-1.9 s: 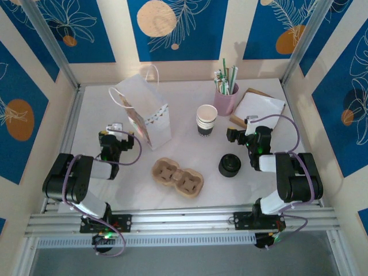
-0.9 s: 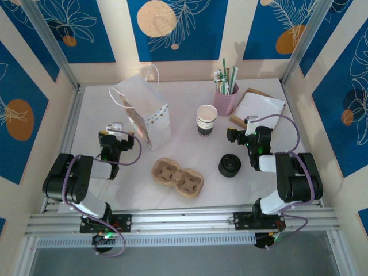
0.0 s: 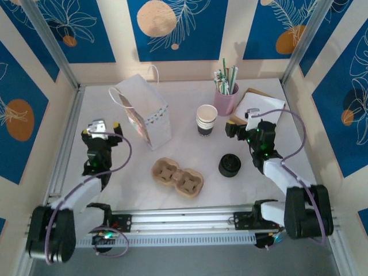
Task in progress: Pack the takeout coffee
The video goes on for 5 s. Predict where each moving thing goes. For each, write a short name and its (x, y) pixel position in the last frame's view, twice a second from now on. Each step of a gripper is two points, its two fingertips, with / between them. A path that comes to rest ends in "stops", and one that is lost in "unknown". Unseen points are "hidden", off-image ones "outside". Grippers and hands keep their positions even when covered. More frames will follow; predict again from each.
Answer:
paper coffee cup: (206, 118) (206, 118) (206, 118) (206, 118) (206, 118) (206, 118) (205, 118) (206, 116) (210, 106) (208, 123) (201, 146)
robot's left gripper: (91, 128)/(113, 123) (83, 135)/(103, 128) (108, 151)/(123, 143) (122, 168)/(136, 160) (137, 171)/(155, 171) (164, 154)/(184, 159) (167, 152)/(188, 156) (167, 151)/(188, 156) (167, 151)/(188, 155) (154, 148)/(173, 153) (158, 152)/(177, 157)
robot's right gripper: (229, 121)/(248, 119) (241, 108)/(261, 111) (227, 113)/(237, 116) (215, 111)/(224, 112) (216, 114)/(222, 114) (215, 113)/(219, 113) (215, 112)/(216, 112) (217, 110)/(217, 110) (222, 102)/(222, 102) (225, 114)/(225, 114) (211, 143)/(211, 143)

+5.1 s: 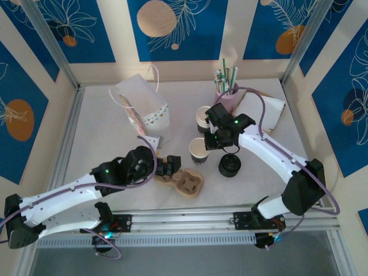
robot's left gripper: (159, 153)/(179, 158) (163, 155)/(183, 159) (167, 155)/(186, 161) (185, 159)/(206, 169) (184, 160)/(204, 170) (184, 160)/(204, 170) (184, 160)/(204, 170) (184, 160)/(204, 170) (184, 160)/(204, 170) (208, 176)/(215, 178) (212, 175)/(220, 176)
robot's right gripper: (210, 144)/(211, 144) (206, 146)/(211, 146) (209, 143)/(226, 142) (226, 154)/(245, 157) (225, 158)/(243, 161) (223, 160)/(241, 163) (223, 161)/(240, 163) (224, 160)/(239, 162) stops

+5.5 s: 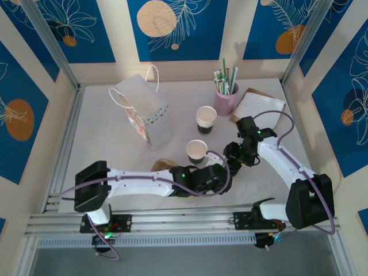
brown cardboard cup carrier: (177, 178) (167, 175) (157, 171) (151, 170) stops
robot's left gripper: (219, 177)/(229, 181) (216, 190)/(224, 193) (188, 188)/(197, 189) (212, 182)/(220, 180) (213, 177)/(219, 173) (214, 174)/(220, 170) (217, 172)/(223, 167) (217, 171)/(223, 167) (218, 171)/(224, 167) stops
robot's right gripper: (227, 158)/(240, 162) (227, 157)/(240, 162) (227, 157)/(240, 162) (227, 159)/(240, 164) (227, 159)/(240, 164) (227, 158)/(239, 163) (226, 158)/(238, 163) (226, 157)/(238, 163) (228, 157)/(240, 162) (230, 154)/(242, 159) (233, 151)/(245, 157)

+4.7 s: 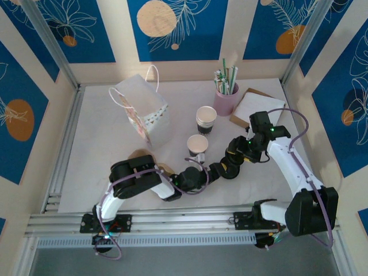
black cup lid: (235, 155) (237, 154) (237, 144) (221, 143) (212, 142) (202, 141) (198, 141) stops
robot's left gripper: (219, 171)/(225, 166) (218, 171)/(225, 166) (212, 164)/(224, 162) (171, 149)/(190, 151) (146, 157)/(165, 159) (145, 158)/(164, 162) stops
robot's right gripper: (231, 151)/(243, 157) (233, 150)/(245, 156) (234, 141)/(246, 146) (217, 141)/(230, 142) (201, 140)/(214, 138) (194, 138)/(206, 134) (194, 141)/(206, 137) (193, 143)/(205, 139) stops

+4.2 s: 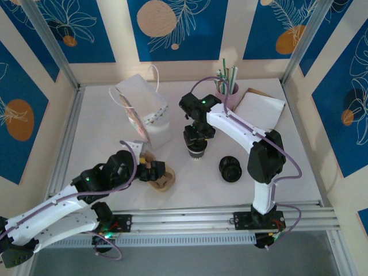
paper coffee cup: (197, 147) (197, 148) (197, 148) (197, 149) (196, 151) (196, 152) (197, 156) (200, 163) stops
black cup lid: (197, 142) (197, 143) (197, 143) (197, 145) (197, 146) (196, 148) (197, 152) (200, 159) stops
robot's right gripper: (191, 143)/(203, 139) (192, 143)/(204, 139) (192, 144)/(204, 140) (192, 145)/(204, 141) (192, 146)/(204, 142) (192, 147)/(203, 142) (192, 155)/(204, 150) (193, 159)/(208, 153) (193, 161)/(208, 155) (193, 161)/(209, 155) (192, 158)/(208, 153)

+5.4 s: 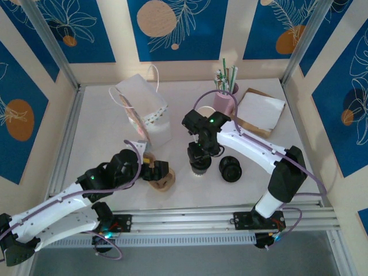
robot's left gripper: (149, 160)/(167, 163) (149, 160)/(167, 163) (149, 160)/(167, 163) (131, 154)/(150, 155) (116, 157)/(138, 156) (105, 159)/(121, 147) (105, 160)/(109, 144) stops
robot's right gripper: (195, 159)/(207, 155) (196, 162)/(207, 157) (196, 162)/(206, 158) (192, 154)/(205, 149) (172, 167)/(185, 157) (154, 173)/(165, 164) (145, 178)/(154, 169) (148, 173)/(156, 165) stops

